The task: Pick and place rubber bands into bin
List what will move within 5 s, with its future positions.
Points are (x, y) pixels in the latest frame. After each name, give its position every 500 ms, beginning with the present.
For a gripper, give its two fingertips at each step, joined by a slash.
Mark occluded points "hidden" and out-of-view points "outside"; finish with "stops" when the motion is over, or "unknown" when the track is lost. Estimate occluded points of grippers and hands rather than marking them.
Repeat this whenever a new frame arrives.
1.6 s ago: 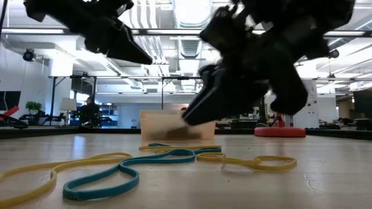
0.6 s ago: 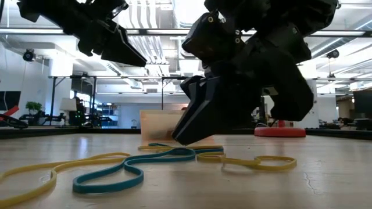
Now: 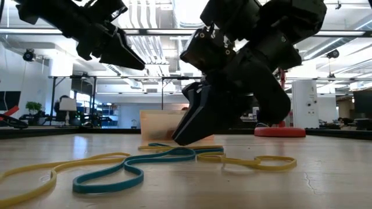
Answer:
yellow rubber band: (180, 147) (181, 148) (182, 148) (183, 146) (181, 98) (181, 82) (182, 90) (181, 98) hidden hidden hidden
robot's left gripper: (144, 66)/(144, 67) (143, 68)/(142, 70) (144, 66)/(144, 68) (144, 67)/(143, 69) (144, 67)/(143, 70) (144, 66)/(144, 69) (144, 66)/(144, 69) (146, 64)/(145, 66) (145, 66)/(144, 68) (142, 74)/(131, 72) (150, 117)/(136, 114)
robot's right gripper: (176, 144)/(174, 142) (183, 152)/(181, 150) (187, 165)/(186, 164) (183, 144)/(183, 144) (180, 82)/(180, 82) (178, 68)/(178, 68) (182, 79)/(182, 79) (179, 95)/(179, 95) (176, 95)/(178, 94) (200, 111)/(196, 113) (239, 112)/(233, 112)

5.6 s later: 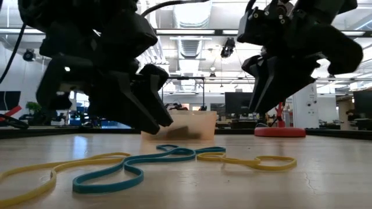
teal rubber band: (129, 170) (129, 169) (128, 168) (128, 168) (130, 167) (130, 168) (139, 163) (158, 135) (171, 83) (172, 97) hidden
robot's left gripper: (169, 127)/(158, 131) (171, 143)/(158, 150) (182, 151)/(168, 156) (184, 146)/(168, 149) (192, 137)/(179, 138) (188, 156)/(181, 158) (195, 147)/(195, 147) (194, 87)/(194, 87) (179, 43)/(179, 43) (174, 72)/(174, 72) (177, 93)/(177, 94)
robot's right gripper: (256, 114)/(252, 113) (254, 112)/(250, 111) (254, 112)/(250, 111) (254, 113)/(250, 112) (254, 113)/(251, 112) (254, 113)/(251, 112) (256, 116)/(253, 115) (258, 117)/(255, 117) (258, 118)/(255, 117) (258, 118)/(255, 117) (261, 124)/(258, 123)

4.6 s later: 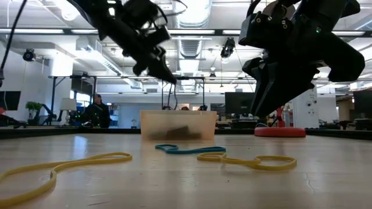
yellow rubber band: (248, 161) (248, 161) (248, 161) (248, 161) (248, 161) (251, 162) (257, 157) (262, 156) (260, 149) (248, 122) (215, 87)
robot's left gripper: (174, 81)/(174, 81) (177, 93)/(177, 94) (170, 84)/(169, 84) (145, 74)/(138, 70) (140, 57)/(132, 52) (134, 51)/(125, 45) stops
robot's right gripper: (257, 118)/(254, 117) (261, 125)/(258, 124) (242, 115)/(239, 114) (256, 100)/(249, 103) (243, 123)/(219, 123) (243, 176)/(219, 164) (260, 190)/(242, 180) (278, 192)/(264, 184) (277, 182)/(276, 182) (254, 111)/(254, 111) (213, 58)/(213, 58)

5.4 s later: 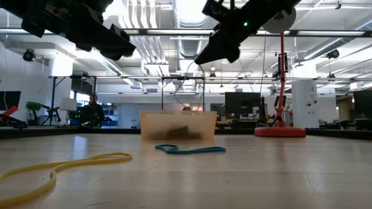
yellow rubber band: (189, 88) (191, 94) (195, 106) hidden hidden hidden hidden hidden hidden hidden hidden
robot's left gripper: (134, 50)/(126, 45) (135, 50)/(126, 45) (135, 50)/(127, 45) (137, 58)/(129, 53) (124, 105)/(110, 101) (141, 99)/(127, 99) (173, 128)/(163, 135) (171, 135)/(163, 142) (159, 145)/(153, 149) (164, 144)/(155, 145) (161, 146)/(152, 147)
robot's right gripper: (196, 63)/(196, 63) (194, 70)/(194, 70) (193, 76)/(194, 76) (193, 77)/(196, 77) (222, 95)/(217, 99) (240, 92)/(231, 98) (265, 84)/(251, 92) (279, 84)/(263, 91) (277, 83)/(262, 90) stops

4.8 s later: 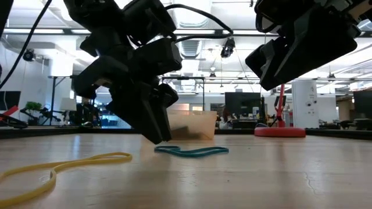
teal rubber band: (191, 152) (194, 150) (202, 153) (203, 149) (204, 125) (192, 79) (179, 82) (175, 95) hidden hidden hidden
robot's left gripper: (168, 142)/(159, 142) (166, 154)/(158, 155) (187, 167)/(181, 170) (186, 159)/(186, 159) (188, 100)/(188, 100) (187, 52)/(187, 52) (176, 55)/(176, 55) (168, 79)/(168, 79) (168, 81)/(168, 82) (148, 89)/(144, 86) (113, 91)/(97, 86)
robot's right gripper: (275, 83)/(263, 89) (275, 83)/(264, 89) (275, 84)/(264, 89) (275, 85)/(265, 90) (279, 90)/(269, 94) (278, 91)/(270, 94) (277, 89)/(268, 93) (277, 89)/(269, 93) (275, 87)/(267, 91) stops

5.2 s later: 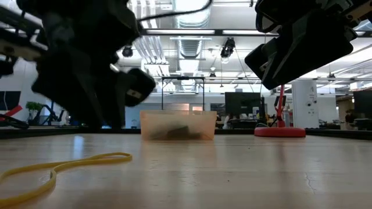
yellow rubber band: (56, 173) (57, 174) (87, 158) (99, 152) (99, 152) (99, 152) (98, 152) (101, 152) (107, 151) (114, 150) (118, 149)
robot's left gripper: (121, 127)/(105, 124) (118, 182)/(106, 184) (111, 146)/(106, 150) (116, 110)/(108, 109) (110, 138)/(97, 140) (102, 144)/(86, 148) (106, 148)/(91, 153) (98, 183)/(85, 186) (97, 193)/(84, 197) (97, 193)/(97, 193) (132, 135)/(132, 135)
robot's right gripper: (273, 85)/(266, 88) (273, 85)/(265, 88) (274, 86)/(266, 90) (274, 86)/(266, 89) (274, 87)/(266, 90) (271, 88)/(263, 91) (268, 90)/(261, 92) (266, 86)/(258, 89) (266, 87)/(258, 90) (266, 87)/(258, 90) (268, 89)/(260, 92)

